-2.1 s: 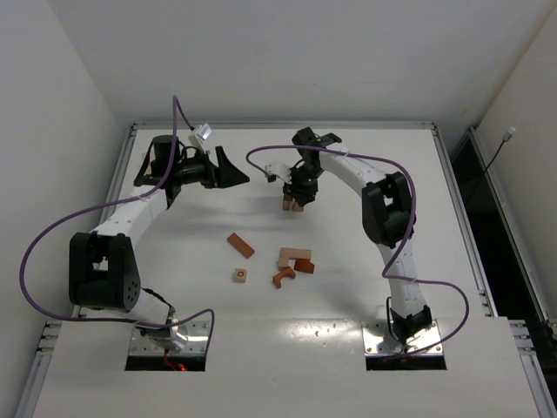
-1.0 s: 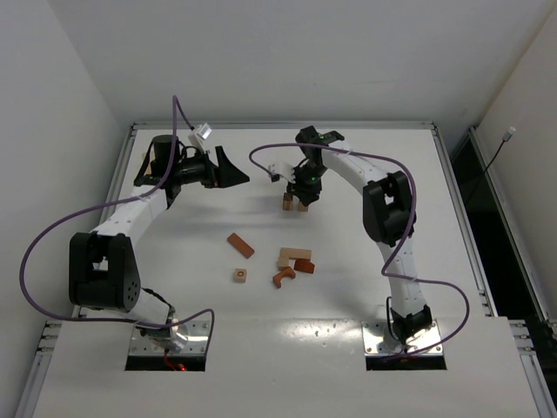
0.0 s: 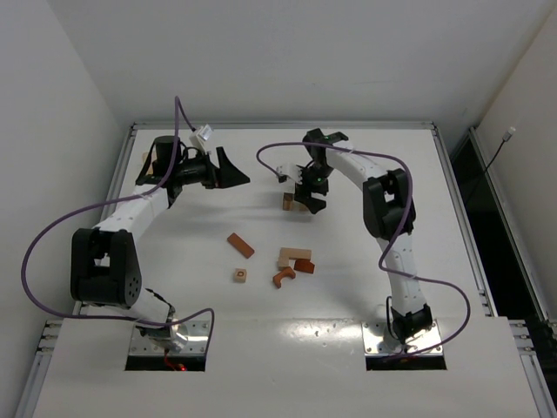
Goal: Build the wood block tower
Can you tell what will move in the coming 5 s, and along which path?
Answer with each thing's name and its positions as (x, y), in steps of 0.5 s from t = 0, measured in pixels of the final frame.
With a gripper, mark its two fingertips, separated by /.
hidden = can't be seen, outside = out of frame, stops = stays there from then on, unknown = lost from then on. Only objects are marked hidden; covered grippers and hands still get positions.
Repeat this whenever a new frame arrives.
reddish-brown plank: (241, 246) (241, 246) (241, 246) (241, 246) (241, 246) (241, 247) (263, 212) (297, 184) (301, 189) (299, 193) (295, 195)
robot's left gripper: (235, 180)/(249, 180) (230, 188)/(245, 197) (228, 222)/(223, 245) (244, 236)/(232, 257) (246, 236)/(238, 250) (241, 247)/(237, 255) (252, 227)/(252, 232) (295, 181)/(295, 186) (301, 192)/(302, 197) (298, 194)/(299, 199) (294, 194)/(294, 199)
robot's right gripper: (312, 213)/(312, 195) (341, 202)/(344, 182) (367, 206)/(377, 185) (365, 207)/(376, 187) (365, 207)/(376, 187) (365, 206)/(375, 187) (360, 206)/(371, 188) (359, 200)/(370, 182) (366, 193)/(379, 177) stops

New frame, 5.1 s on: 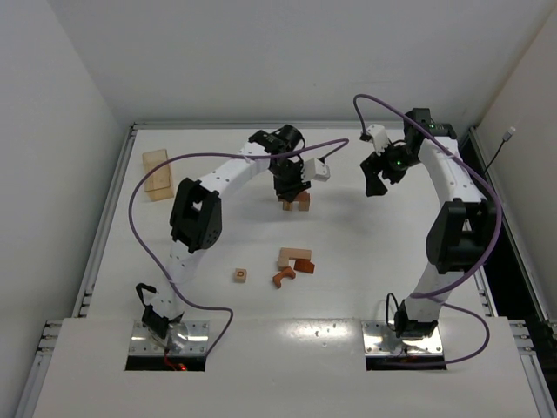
robot's left gripper: (292, 196)/(293, 201) (294, 196)/(294, 200) (295, 196)/(296, 200) (297, 193)/(298, 197) (297, 194)/(298, 199) (297, 194)/(298, 199) (297, 191)/(298, 203) (300, 182)/(302, 206) (281, 121)/(294, 150) (220, 192)/(243, 203) (201, 193)/(227, 201)
robot's right gripper: (367, 193)/(380, 179) (364, 194)/(377, 180) (364, 195)/(377, 181) (364, 194)/(377, 180) (364, 194)/(376, 180) (363, 194)/(376, 180) (363, 195)/(375, 181) (363, 195)/(375, 181) (361, 194)/(373, 180) (311, 255)/(311, 239) (282, 257)/(282, 246)

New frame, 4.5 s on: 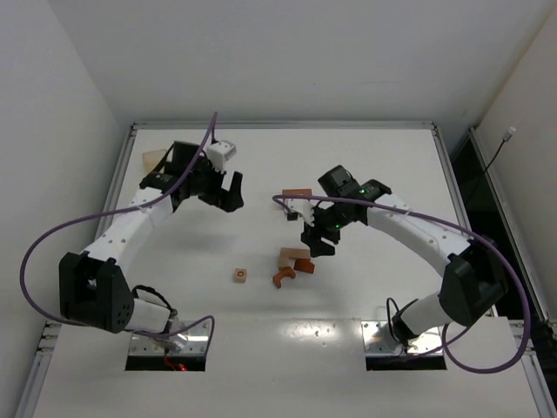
plain light wood cube: (284, 262) (284, 262) hidden hidden hidden hidden hidden hidden (315, 173) (309, 184) (310, 189)
wood cube with round mark: (240, 275) (240, 275) (240, 275) (240, 275) (240, 275) (240, 275) (240, 275) (240, 275) (245, 263) (250, 254) (252, 257)
robot's left gripper: (220, 192)/(243, 203) (201, 193)/(227, 201) (195, 194)/(221, 200) (194, 194)/(219, 201) (208, 225)/(219, 246) (233, 264)/(232, 286) (247, 260)/(246, 280) (245, 267)/(243, 284) (242, 267)/(242, 273) (251, 251)/(252, 255) (252, 252)/(254, 257)
robot's right gripper: (310, 255)/(311, 239) (282, 257)/(282, 246) (282, 266)/(281, 253) (280, 269)/(279, 262) (295, 246)/(295, 240) (331, 205)/(334, 200) (339, 198)/(341, 192) (338, 201)/(341, 196) (325, 184)/(327, 179) (306, 184)/(307, 179) (306, 189)/(307, 184)

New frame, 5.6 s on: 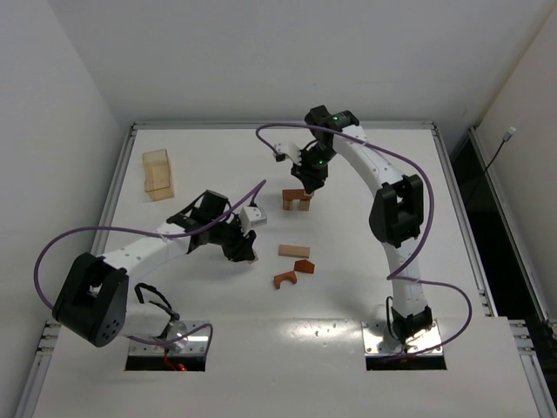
wood cube with round mark: (252, 258) (252, 259) (252, 259) (252, 259) (252, 259) (251, 259) (251, 241) (262, 190) (275, 186) (283, 188) (288, 190)
robot's left gripper: (252, 253)/(254, 257) (253, 254)/(255, 258) (253, 254)/(255, 258) (252, 254)/(254, 259) (253, 255)/(255, 259) (253, 255)/(255, 259) (246, 247)/(248, 251) (266, 180)/(267, 183) (283, 185)/(284, 190) (289, 184)/(289, 189) (294, 187)/(294, 192)
robot's right gripper: (306, 191)/(306, 187) (303, 192)/(303, 187) (302, 192)/(302, 187) (303, 193)/(303, 188) (303, 193)/(303, 186) (302, 197)/(302, 181) (327, 167)/(331, 144) (371, 175)/(382, 156) stops

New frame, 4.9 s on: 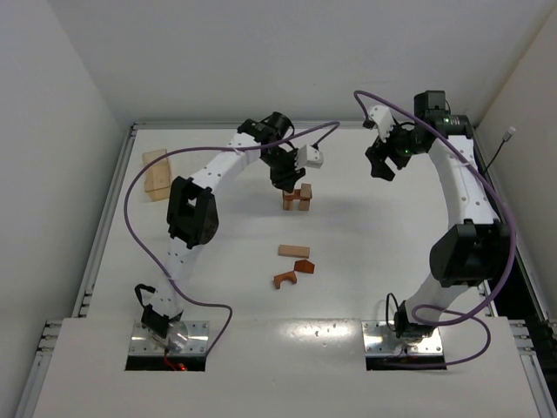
light wood plank: (294, 251) (294, 251) (294, 251) (294, 251) (294, 251) (294, 251) (294, 251) (295, 252) (296, 254) (293, 200) (302, 180)
robot's left gripper: (293, 187)/(294, 191) (293, 188)/(293, 192) (294, 184)/(294, 196) (292, 173)/(296, 193) (196, 146)/(219, 156) (177, 192)/(200, 187) (180, 194)/(202, 189) (180, 189)/(202, 183) (183, 189)/(203, 183) (194, 191)/(211, 189) (196, 192)/(212, 190)
robot's right gripper: (372, 173)/(383, 154) (371, 173)/(382, 154) (371, 172)/(382, 154) (371, 173)/(382, 154) (314, 232)/(315, 215) (296, 253)/(298, 242) (288, 255)/(291, 242) (292, 258)/(294, 248) (295, 258)/(295, 253) (286, 198)/(285, 192) (303, 186)/(303, 181)

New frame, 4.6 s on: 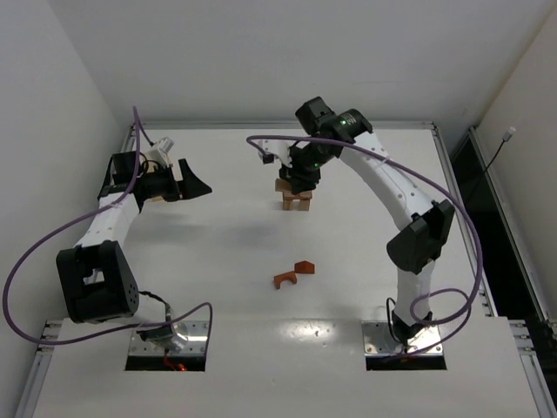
light wood plank: (292, 186) (304, 179) (302, 179) (300, 183) stops
robot's right gripper: (291, 192)/(291, 186) (304, 182)/(303, 177) (302, 182)/(302, 177) (299, 186)/(299, 181) (298, 185)/(298, 180) (298, 186)/(298, 180) (299, 186)/(298, 181) (297, 187)/(296, 182) stops

